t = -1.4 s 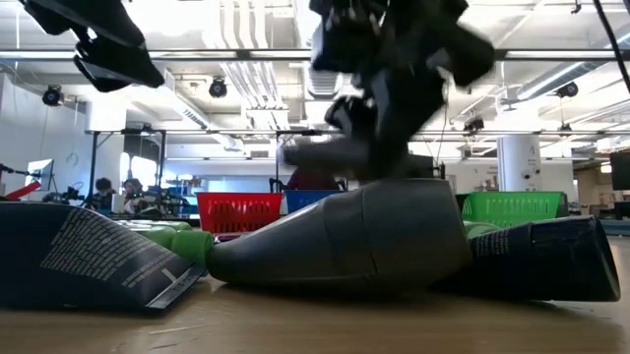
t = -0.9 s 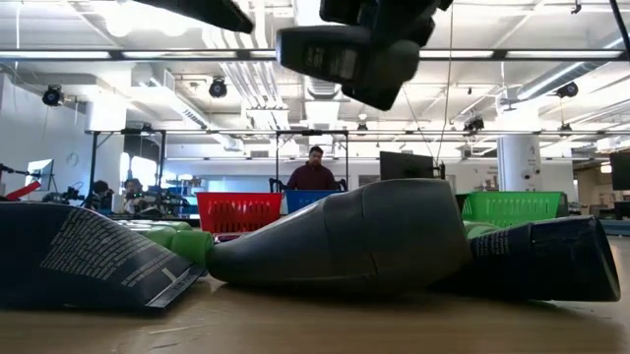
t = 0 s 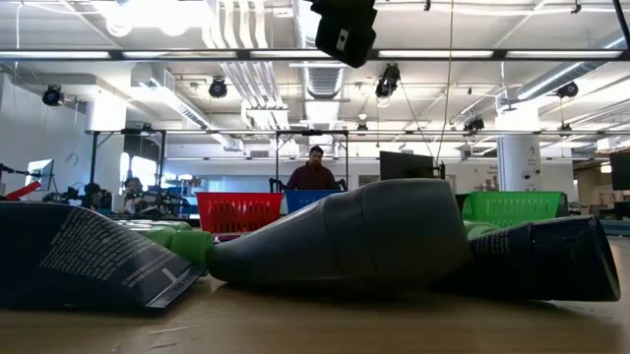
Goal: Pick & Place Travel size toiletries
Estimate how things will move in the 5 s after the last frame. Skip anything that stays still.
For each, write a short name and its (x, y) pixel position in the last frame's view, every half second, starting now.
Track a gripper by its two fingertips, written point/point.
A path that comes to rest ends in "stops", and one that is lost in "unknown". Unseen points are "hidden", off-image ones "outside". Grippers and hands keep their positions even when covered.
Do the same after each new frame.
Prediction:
gray bottle with barcode label: hidden hidden hidden hidden hidden (190, 217) (189, 217) (189, 216) (203, 199) (220, 163) (238, 170)
robot's left gripper: outside outside outside outside (266, 7)/(263, 16) (241, 137)/(241, 138) (217, 162)/(195, 169) (203, 182)/(168, 183) (205, 253)/(171, 264) (243, 119)/(262, 105) (229, 176)/(268, 159)
robot's right gripper: outside/(318, 3) outside outside/(314, 3) outside/(313, 10) outside/(340, 31) (347, 21)/(353, 60) (371, 38)/(371, 77) (362, 37)/(365, 75) (360, 37)/(364, 75) (361, 39)/(367, 70) (361, 35)/(369, 69)

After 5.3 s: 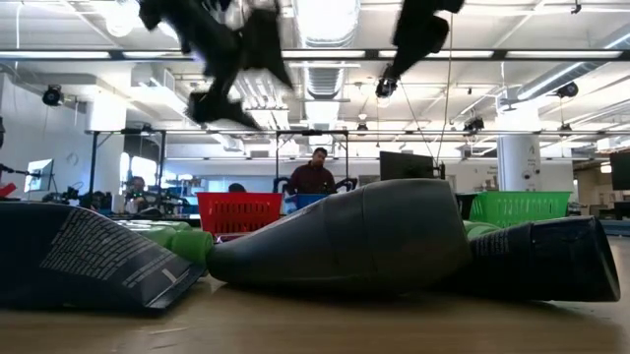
gray tapered bottle: (352, 241) (352, 241) (352, 241) (314, 205) (268, 138) (252, 143) (260, 172) (262, 193) stops
navy tube with glossy cap: (502, 262) (502, 261) (502, 260) (446, 256) (418, 254) stops
green bottle: (110, 252) (110, 252) (110, 252) (84, 254) (71, 255) stops
robot's left gripper: (265, 131)/(293, 92) (321, 133)/(283, 93) (369, 240)/(332, 231) (359, 273)/(341, 286) (278, 105)/(300, 88) (255, 167)/(275, 153) (250, 181)/(281, 166) (264, 135)/(296, 116) (264, 54)/(283, 7) (138, 149)/(109, 108) (93, 144)/(4, 131)
robot's right gripper: (398, 46)/(395, 76) (461, 76)/(452, 103) (532, 52)/(521, 90) (529, 53)/(519, 89) (495, 24)/(493, 61) (469, 23)/(478, 55) (471, 34)/(481, 63) (473, 36)/(481, 64) (473, 76)/(465, 106) (446, 104)/(447, 156) (460, 146)/(450, 197)

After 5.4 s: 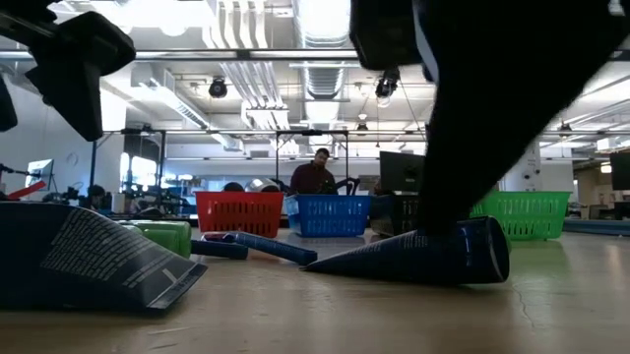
navy tube with glossy cap: (418, 254) (427, 245) (415, 147) (400, 75) (401, 133) (402, 180) hidden hidden hidden hidden hidden
robot's left gripper: (95, 133)/(14, 122) (101, 129)/(21, 122) (128, 70)/(79, 44) outside outside outside outside outside (161, 10)/outside (154, 19)/outside (151, 21)/outside
robot's right gripper: (429, 230)/(433, 238) (447, 276)/(455, 272) (449, 82)/(461, 99) (351, 81)/(366, 91) (361, 139)/(375, 144) (400, 186)/(420, 191) (375, 155)/(408, 170) (344, 121)/(380, 148) (347, 137)/(389, 177) (314, 156)/(364, 194) (211, 117)/(227, 160)

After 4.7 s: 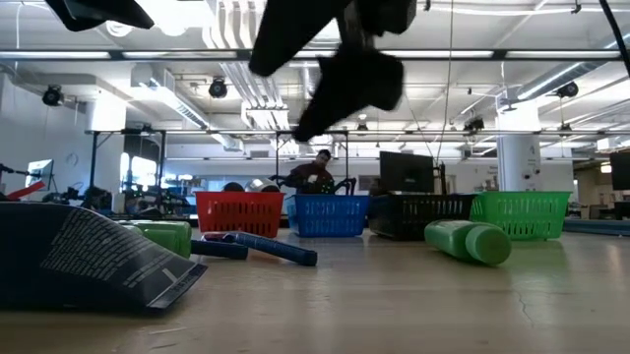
navy tube with white text: (74, 258) (75, 259) (76, 260) (78, 262) (291, 127) (421, 77) (424, 154) hidden hidden hidden hidden
robot's right gripper: (264, 82)/(301, 142) (119, 172)/(167, 198) outside/(66, 280) (32, 304)/(67, 297) (355, 26)/(358, 31) (408, 121)/(413, 122) (413, 196)/(424, 197) (386, 155)/(411, 164) (437, 166)/(493, 184) (446, 182)/(532, 208) (445, 266)/(504, 267)

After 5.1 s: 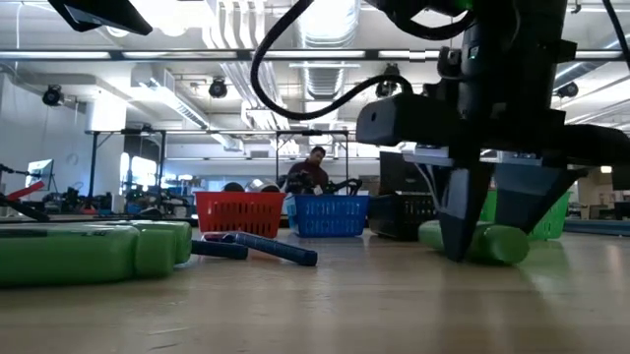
green bottle: (474, 242) (382, 14) hidden hidden hidden hidden (318, 46) (323, 131) (326, 187) hidden hidden
robot's left gripper: (149, 26)/outside (170, 16)/outside outside outside outside outside (332, 45)/(339, 28) (321, 148)/(331, 137) (323, 177)/(340, 165) (325, 140)/(343, 125) (249, 85)/(247, 61)
robot's right gripper: (455, 263)/(498, 262) (362, 12)/(382, 45) outside outside outside outside outside outside/(430, 30) outside/(438, 38) (388, 14)/(431, 47) (359, 22)/(392, 55)

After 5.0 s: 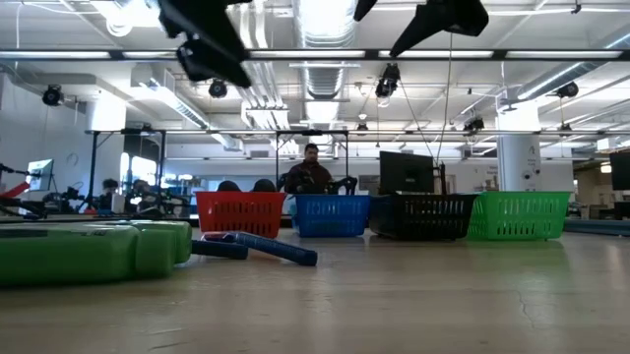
green bottle: (123, 243) (123, 243) (123, 243) (118, 245) (121, 243) (207, 194) (312, 135) (343, 191) hidden hidden hidden
green bottle: (71, 255) (71, 255) (71, 255) (59, 259) (49, 261) stops
robot's left gripper: (249, 85)/(247, 61) (138, 158)/(113, 141) (126, 166)/(91, 154) (137, 227)/(102, 233) (114, 259)/(78, 268) (232, 118)/(242, 101) (311, 142)/(322, 130) (328, 186)/(349, 171) (322, 101)/(341, 75) (135, 97)/(127, 52) outside
robot's right gripper: (359, 22)/(392, 55) (325, 33)/(373, 83) (338, 36)/(392, 87) (355, 40)/(401, 87) (384, 28)/(416, 68) (451, 15)/(481, 37) (458, 9)/(491, 32) (472, 22)/(504, 42) (475, 24)/(505, 43) (462, 27)/(489, 46) (463, 48)/(490, 63)

